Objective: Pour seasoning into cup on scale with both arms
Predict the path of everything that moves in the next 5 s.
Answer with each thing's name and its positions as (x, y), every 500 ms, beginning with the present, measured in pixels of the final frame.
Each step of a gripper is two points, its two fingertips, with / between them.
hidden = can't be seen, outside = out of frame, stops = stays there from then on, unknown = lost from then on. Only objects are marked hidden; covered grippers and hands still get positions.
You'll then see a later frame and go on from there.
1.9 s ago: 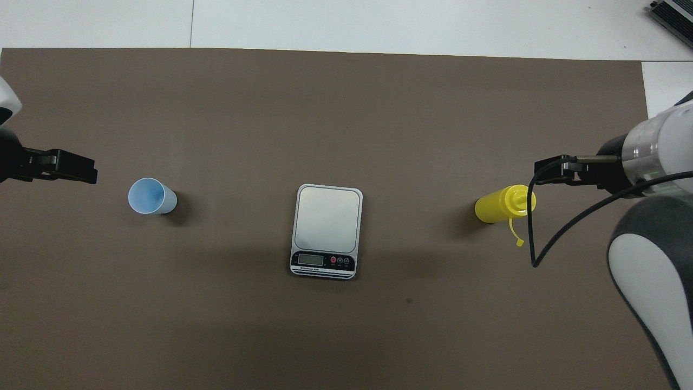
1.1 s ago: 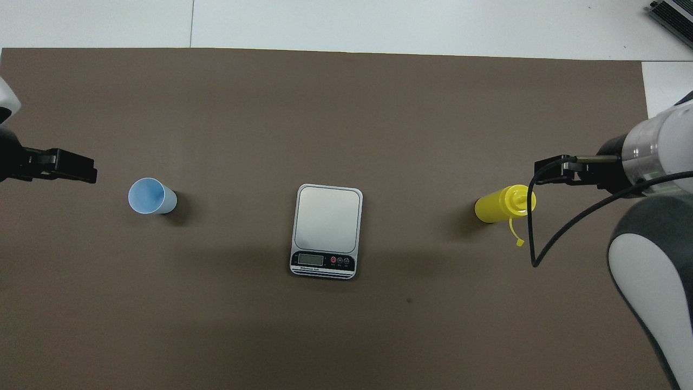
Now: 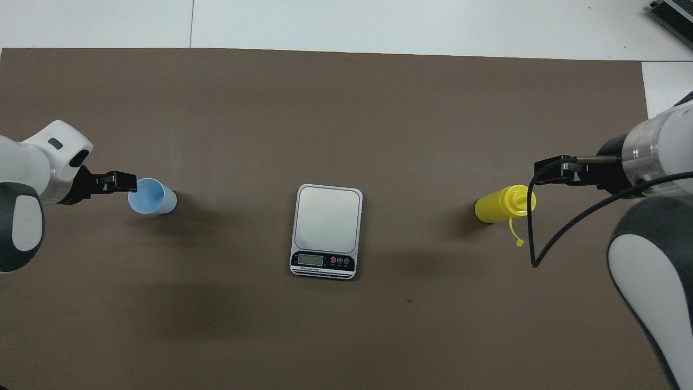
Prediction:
blue cup: (153, 197) (153, 197) (153, 197) (144, 184) (170, 164) (215, 170) (312, 205) (328, 214) stops
robot's left gripper: (131, 186)/(87, 192) (145, 192)/(105, 201) (144, 197)/(128, 200) (129, 188)/(127, 189) (152, 167)/(150, 167) (248, 184)/(246, 185) (306, 207)/(304, 208) (312, 214)/(310, 214) (316, 209)/(301, 211) (281, 175)/(236, 183) (196, 167)/(146, 170)

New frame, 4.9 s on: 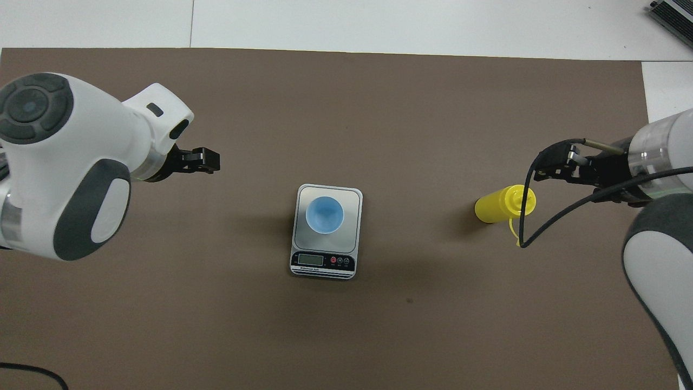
yellow squeeze bottle: (505, 204) (505, 204) (505, 204) (505, 204) (505, 206) (506, 202) (494, 177) (485, 168) (414, 132) (380, 111) (370, 107)
robot's left gripper: (206, 166)/(157, 170) (115, 176)/(60, 172) (96, 173)/(38, 170) (85, 173)/(23, 168) (85, 175)/(24, 170) stops
robot's right gripper: (593, 195)/(539, 175) (598, 191)/(551, 166) (565, 188)/(535, 155) (537, 200)/(515, 166) (517, 224)/(492, 192) (509, 218)/(493, 195) (486, 185)/(476, 158) (451, 163)/(442, 139) (415, 141)/(401, 118) (384, 124)/(365, 104) (382, 112)/(359, 97)

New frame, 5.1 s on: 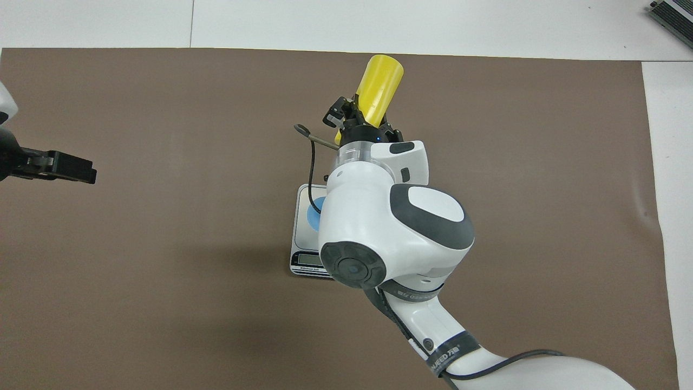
yellow squeeze bottle: (369, 106) (362, 126) (360, 140) (357, 144) (358, 142) (361, 142) (362, 142) (377, 131) (400, 134) (427, 155) (464, 182)
robot's right gripper: (379, 114)/(355, 99) (371, 132)/(345, 120) (370, 145)/(345, 133) (367, 149)/(341, 138) (367, 147)/(341, 136) (367, 148)/(342, 135) (371, 145)/(346, 132) (383, 131)/(360, 116) (402, 148)/(386, 127) (427, 162)/(416, 138) (457, 185)/(443, 163)

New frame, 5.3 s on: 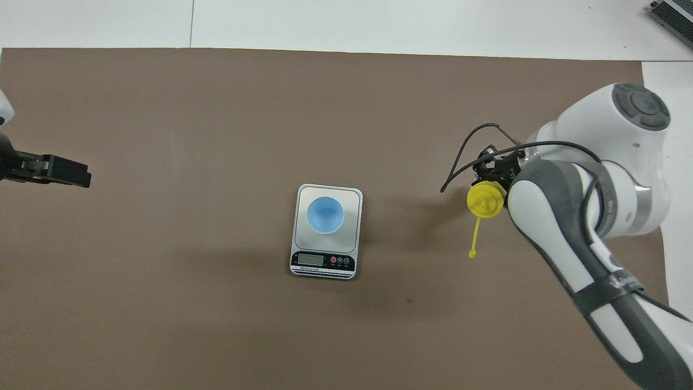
yellow squeeze bottle: (486, 198) (542, 219) (540, 224) (533, 228) (530, 233) (528, 228) (523, 223) stops
robot's right gripper: (494, 204)/(476, 185) (552, 230)/(530, 214) (543, 232)/(521, 217) (539, 235)/(517, 220) (534, 244)/(512, 229) (537, 235)/(516, 220) (539, 233)/(504, 211) (557, 219)/(518, 197) (577, 189)/(530, 172) (580, 173)/(527, 158) (579, 166)/(525, 152)

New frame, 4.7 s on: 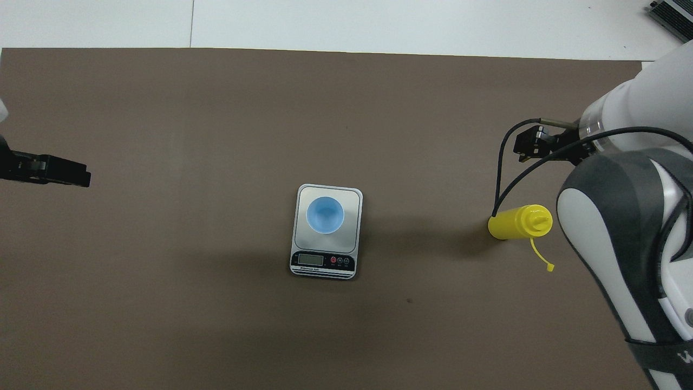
robot's right gripper: (577, 171)/(524, 157) (578, 165)/(523, 152) (578, 164)/(522, 152) (579, 164)/(523, 152) (590, 162)/(532, 150) (600, 162)/(541, 151) (620, 165)/(563, 149) (630, 185)/(569, 170) (615, 191)/(557, 176) (614, 192)/(556, 178) (615, 198)/(556, 186)

